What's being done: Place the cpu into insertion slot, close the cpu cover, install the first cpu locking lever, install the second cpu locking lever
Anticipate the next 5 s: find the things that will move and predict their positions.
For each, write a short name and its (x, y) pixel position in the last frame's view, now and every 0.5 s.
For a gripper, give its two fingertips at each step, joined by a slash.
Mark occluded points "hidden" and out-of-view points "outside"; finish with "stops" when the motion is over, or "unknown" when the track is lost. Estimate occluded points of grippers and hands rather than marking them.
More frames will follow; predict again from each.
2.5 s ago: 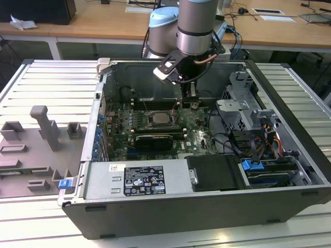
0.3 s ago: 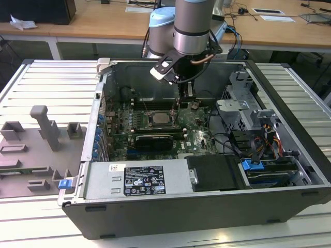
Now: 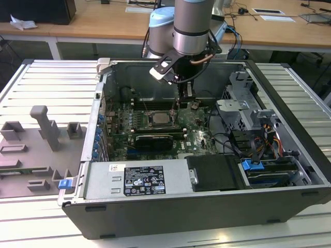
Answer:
metal CPU socket cover: (175, 110) (174, 110) (174, 110) (173, 110) (169, 113) (164, 116) (161, 118) stops
gripper: (183, 108)/(183, 108) (182, 108)/(182, 108) (181, 109)/(181, 108) (180, 109)/(180, 108) (179, 109)/(179, 108) (179, 109)/(179, 108) (178, 109)/(178, 108) stops

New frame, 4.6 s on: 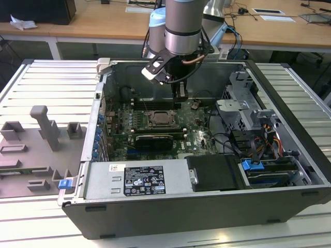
gripper: (177, 109)/(177, 109) (176, 109)/(176, 109) (175, 109)/(175, 109) (174, 109)/(174, 109) (174, 109)/(174, 109) (174, 109)/(174, 109) (173, 109)/(173, 109) (172, 109)/(172, 109) (172, 109)/(172, 109) (170, 109)/(170, 109) (166, 109)/(166, 109)

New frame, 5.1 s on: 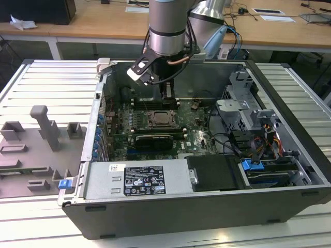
gripper: (165, 109)/(165, 109) (162, 109)/(162, 109) (161, 109)/(161, 109) (161, 108)/(161, 108) (161, 104)/(161, 104) (162, 102)/(162, 101) stops

